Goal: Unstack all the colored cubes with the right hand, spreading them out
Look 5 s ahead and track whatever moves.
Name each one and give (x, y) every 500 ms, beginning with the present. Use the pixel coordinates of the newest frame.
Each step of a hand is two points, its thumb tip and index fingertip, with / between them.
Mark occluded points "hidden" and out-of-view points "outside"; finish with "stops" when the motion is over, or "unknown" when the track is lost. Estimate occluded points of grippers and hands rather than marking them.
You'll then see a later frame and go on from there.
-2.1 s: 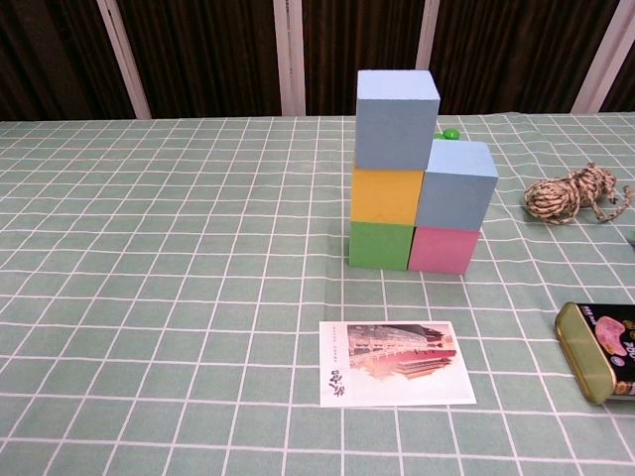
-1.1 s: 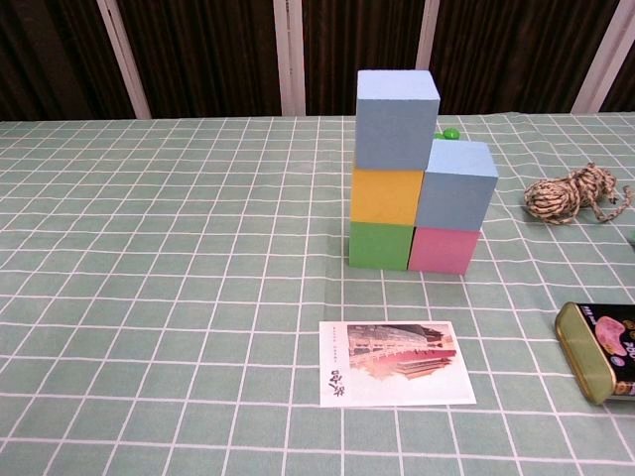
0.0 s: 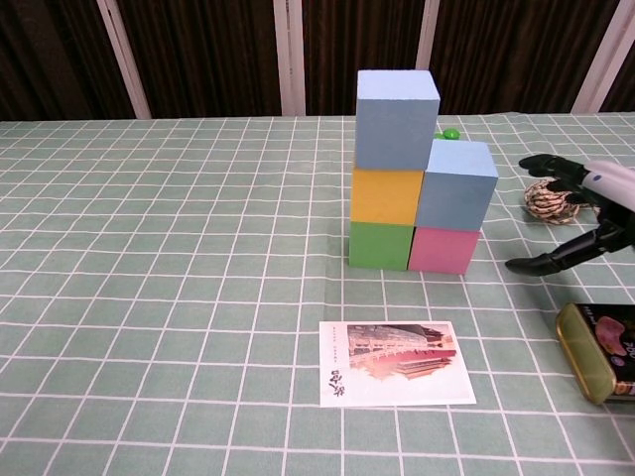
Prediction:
pink cube: (443, 236) (443, 236) (443, 236) (443, 236) (443, 235) (517, 193) (616, 158) (608, 140) (555, 129) (571, 138) (605, 207)
light blue cube: (456, 185) (456, 185) (456, 185) (456, 185) (454, 178) (521, 138) (588, 131) (518, 196) (480, 176) (483, 183) (483, 183)
right robot hand: (508, 265)/(521, 164) (475, 256)/(494, 161) (458, 258)/(477, 169) (443, 253)/(466, 175) (440, 244)/(462, 176) (512, 204)/(537, 127) (619, 177)/(633, 101) (619, 168)/(623, 86) (551, 145)/(564, 79) (574, 151)/(585, 87) (626, 218)/(628, 137)

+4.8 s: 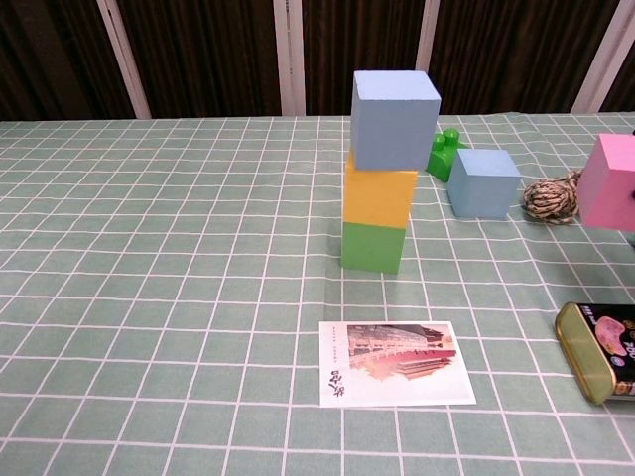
pink cube: (617, 182) (587, 245) (589, 248) stops
light blue cube: (394, 120) (394, 120) (394, 120) (394, 120) (392, 119) (392, 121) (409, 99) (522, 60) (624, 82) (633, 101) (605, 104)
right robot hand: (632, 195)/(633, 129) (618, 251)/(618, 150) (572, 174)/(584, 76) (507, 119)/(524, 34) (425, 121)/(440, 45) (380, 130)/(398, 49) (384, 105)/(409, 23) (503, 60)/(529, 2) outside (616, 111)/(633, 35) (582, 114)/(610, 42)

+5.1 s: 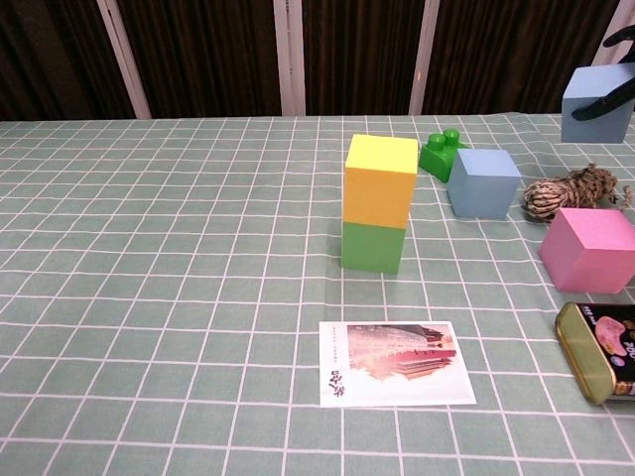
light blue cube: (598, 104) (534, 126) (543, 131) stops
yellow cube: (380, 180) (380, 180) (380, 180) (380, 180) (380, 180) (380, 180) (380, 180) (393, 143) (467, 165) (513, 257) (503, 330)
right robot hand: (573, 115)/(604, 44) (578, 141)/(596, 61) (579, 131)/(578, 43) (570, 215)/(523, 113) (489, 219)/(460, 112) (429, 203)/(425, 101) (382, 195)/(394, 101) (382, 152)/(404, 65) (461, 175)/(474, 77) (513, 277)/(504, 153) (503, 359)/(481, 221)

